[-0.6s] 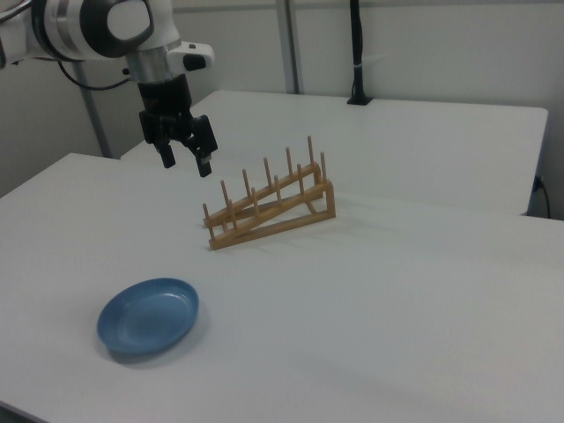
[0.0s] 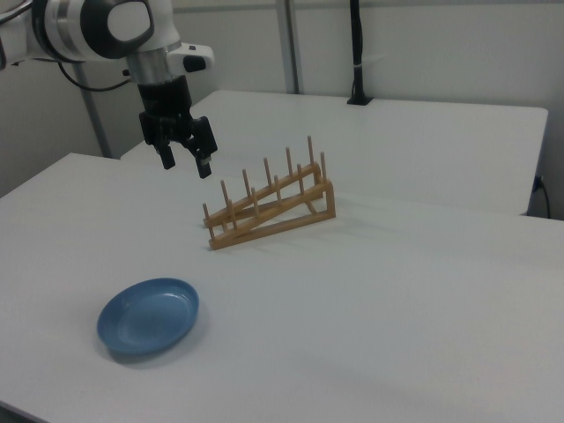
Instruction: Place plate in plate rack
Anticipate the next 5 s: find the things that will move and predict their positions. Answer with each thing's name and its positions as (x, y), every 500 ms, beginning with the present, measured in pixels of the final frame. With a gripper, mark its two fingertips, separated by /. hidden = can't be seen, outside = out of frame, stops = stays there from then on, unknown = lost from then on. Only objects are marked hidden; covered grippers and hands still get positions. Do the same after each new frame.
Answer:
blue plate: (148, 317) (148, 317) (148, 317) (148, 317) (148, 317) (149, 318) (151, 318) (161, 296) (187, 236) (213, 175) (235, 140)
gripper: (204, 176)/(171, 168) (205, 176)/(172, 168) (207, 178)/(170, 172) (209, 212)/(164, 211) (214, 260)/(175, 261) (217, 307)/(187, 309) (206, 314)/(195, 315) (203, 309)/(201, 309) (221, 228)/(219, 229) (233, 158)/(231, 158) (259, 125)/(258, 125)

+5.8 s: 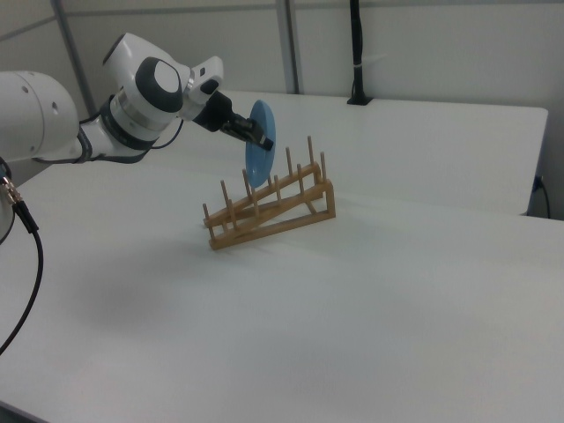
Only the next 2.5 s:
blue plate: (260, 144) (261, 153) (261, 162) (262, 171) stops
gripper: (269, 147)/(268, 146) (268, 161)/(266, 161) (266, 155)/(248, 156) (244, 157)/(223, 150) (206, 161)/(173, 155) (206, 173)/(168, 164)

